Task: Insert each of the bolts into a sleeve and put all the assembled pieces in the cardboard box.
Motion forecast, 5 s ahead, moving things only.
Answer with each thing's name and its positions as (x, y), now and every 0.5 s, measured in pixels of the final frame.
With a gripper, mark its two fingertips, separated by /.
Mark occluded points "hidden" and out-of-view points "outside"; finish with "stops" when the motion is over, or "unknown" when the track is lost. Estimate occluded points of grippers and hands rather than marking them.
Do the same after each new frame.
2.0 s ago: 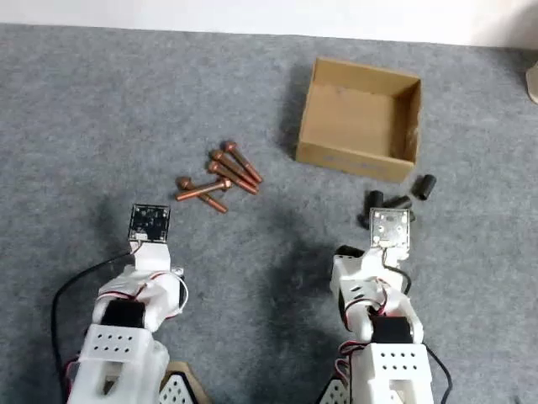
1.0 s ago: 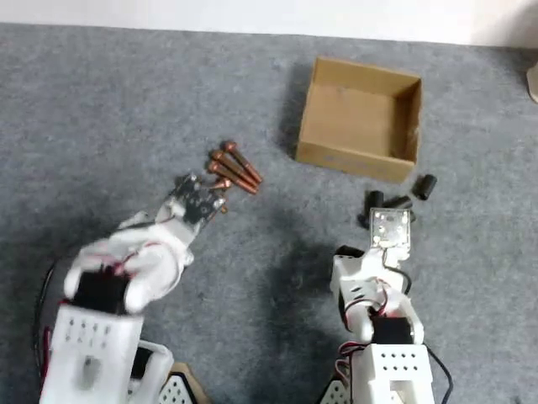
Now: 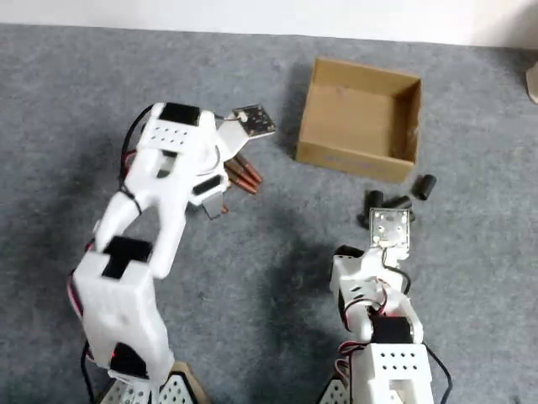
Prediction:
copper bolt: (204, 189) (201, 186) (194, 185) (173, 195) (154, 226) (143, 256) (144, 259) (150, 259) stops
left gripper: (202, 171)/(214, 218) (205, 173)/(212, 201) (202, 175)/(207, 186) (178, 179)/(186, 186) (151, 209)/(162, 212) (139, 239)/(149, 241) (139, 242)/(150, 243) (145, 242)/(156, 243) stops
right gripper: (342, 249)/(351, 248) (342, 249)/(351, 248) (342, 249)/(351, 248) (342, 249)/(351, 248) (345, 253)/(355, 252) (361, 261)/(375, 261) (382, 230)/(410, 229) (392, 204)/(428, 200) (405, 195)/(434, 196) (415, 191)/(437, 195) (419, 195)/(437, 199)

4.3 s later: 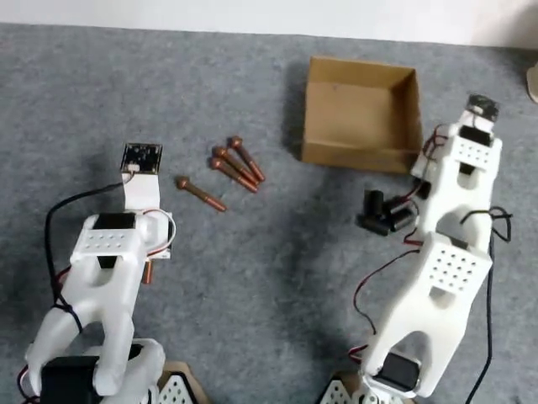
copper bolt: (149, 259) (149, 259) (158, 258) (173, 248) (181, 235) (189, 227) (197, 219) (207, 213) (218, 207) (225, 205) (230, 206)
black sleeve: (425, 189) hidden hidden hidden hidden hidden (302, 211) (279, 227) (257, 244) (248, 248) (248, 244)
left gripper: (145, 242)/(156, 243) (145, 242)/(156, 243) (154, 240)/(165, 242) (171, 230)/(182, 232) (176, 216)/(187, 218) (181, 208)/(193, 210) (188, 200)/(200, 201) (197, 194)/(210, 195) (207, 188)/(220, 188) (214, 187)/(227, 186) (219, 188)/(232, 188)
right gripper: (414, 189)/(437, 194) (417, 193)/(437, 197) (414, 205)/(431, 209) (398, 215)/(416, 217) (372, 207)/(389, 207) (331, 205)/(348, 204) (293, 208)/(310, 204) (271, 226)/(287, 220) (248, 244)/(264, 236) (240, 248)/(255, 240) (240, 245)/(255, 237)

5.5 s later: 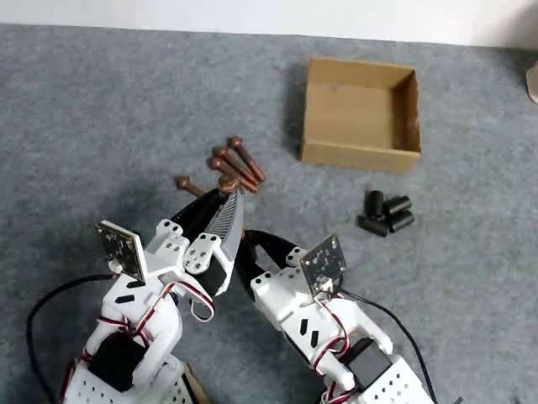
copper bolt: (235, 207) (246, 218) (255, 222) (279, 223) (304, 227) (316, 217) (317, 167) (319, 117) (324, 107) (329, 120) (331, 125)
black sleeve: (249, 241) (254, 237) (259, 228) (279, 223) (304, 226) (316, 217) (317, 167) (319, 117) (324, 108) (329, 121) (330, 127)
left gripper: (224, 189)/(237, 189) (236, 203)/(250, 203) (246, 210)/(260, 212) (204, 206)/(267, 217) (172, 210)/(239, 210) stops
right gripper: (240, 241)/(256, 233) (245, 238)/(261, 231) (251, 229)/(267, 221) (269, 218)/(289, 213) (294, 220)/(314, 217) (307, 210)/(324, 208) (308, 162)/(326, 159) (310, 113)/(328, 110) (316, 105)/(333, 103) (321, 118)/(342, 116) (324, 123)/(352, 121)

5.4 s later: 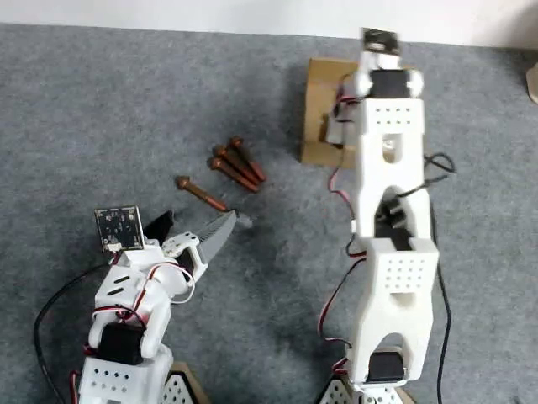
black sleeve: (374, 204) (374, 204) (374, 204) (374, 204) (375, 204) (375, 204) (375, 210) (364, 237) (339, 252) (337, 259) (336, 264)
black sleeve: (397, 205) hidden hidden hidden hidden hidden hidden (404, 235) (403, 236) (403, 236) hidden
black sleeve: (374, 226) (374, 226) (374, 226) (374, 226) (373, 226) (373, 226) (370, 234) (361, 264) hidden hidden hidden
left gripper: (171, 211)/(235, 210) (171, 211)/(235, 210) (171, 211)/(235, 210) (171, 211)/(235, 210) (171, 211)/(235, 210) (171, 211)/(235, 210) (171, 211)/(235, 210) (169, 212)/(233, 209) (160, 216)/(221, 205) (155, 223)/(219, 210) (156, 218)/(214, 201)
right gripper: (326, 126)/(360, 125) (363, 191)/(392, 190) (367, 212)/(394, 210) (368, 203)/(394, 203) (368, 205)/(392, 206) (369, 207)/(390, 208) (368, 212)/(387, 214) (355, 230)/(374, 234) (330, 246)/(349, 247) (328, 254)/(348, 256) (327, 259)/(347, 261)

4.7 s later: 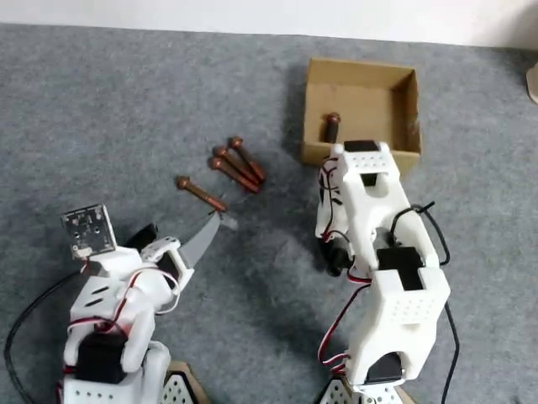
copper bolt: (202, 194) (202, 194) (202, 194) (201, 195) (199, 196) (199, 195) (197, 198) (198, 195) (201, 188) (218, 179) (245, 169)
left gripper: (154, 226)/(218, 212) (158, 213)/(211, 194) (161, 200)/(205, 177) (166, 203)/(200, 178) (171, 206)/(194, 179) (175, 204)/(191, 182) (179, 199)/(191, 184) (183, 187)/(194, 178) (186, 171)/(198, 167) (206, 159)/(219, 157) (237, 149)/(251, 148)
right gripper: (328, 258)/(347, 259) (327, 260)/(346, 261) (326, 262)/(346, 263) (326, 262)/(346, 263) (326, 262)/(346, 263) (326, 262)/(346, 263) (326, 262)/(346, 263) (329, 257)/(349, 258) (335, 249)/(354, 248) (324, 236)/(342, 234) (303, 220)/(320, 216)

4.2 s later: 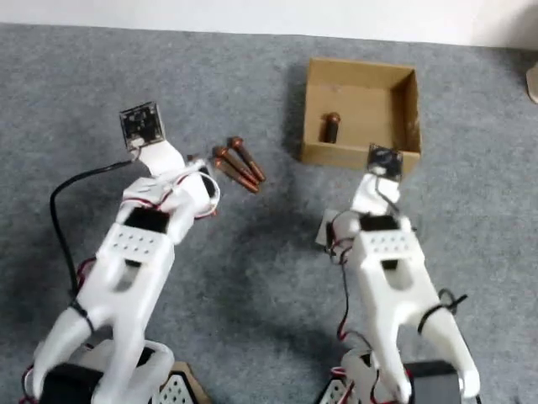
copper bolt: (202, 185) (229, 175) (255, 165) (271, 162) (271, 171) (271, 179) (272, 168) (279, 172) (279, 173) (278, 175) (281, 184)
left gripper: (187, 165)/(199, 162) (218, 155)/(232, 154) (250, 145)/(265, 145) (268, 143)/(284, 143) (267, 152)/(283, 152) (266, 161)/(282, 162) (267, 149)/(283, 151) (275, 153)/(290, 157) (274, 155)/(289, 158) (272, 157)/(288, 160) (271, 165)/(293, 170)
right gripper: (337, 246)/(356, 244) (316, 230)/(333, 227) (294, 214)/(311, 209) (281, 205)/(297, 199) (281, 206)/(297, 200) (281, 207)/(297, 201) (282, 199)/(298, 194) (282, 201)/(298, 196) (280, 203)/(295, 198) stops

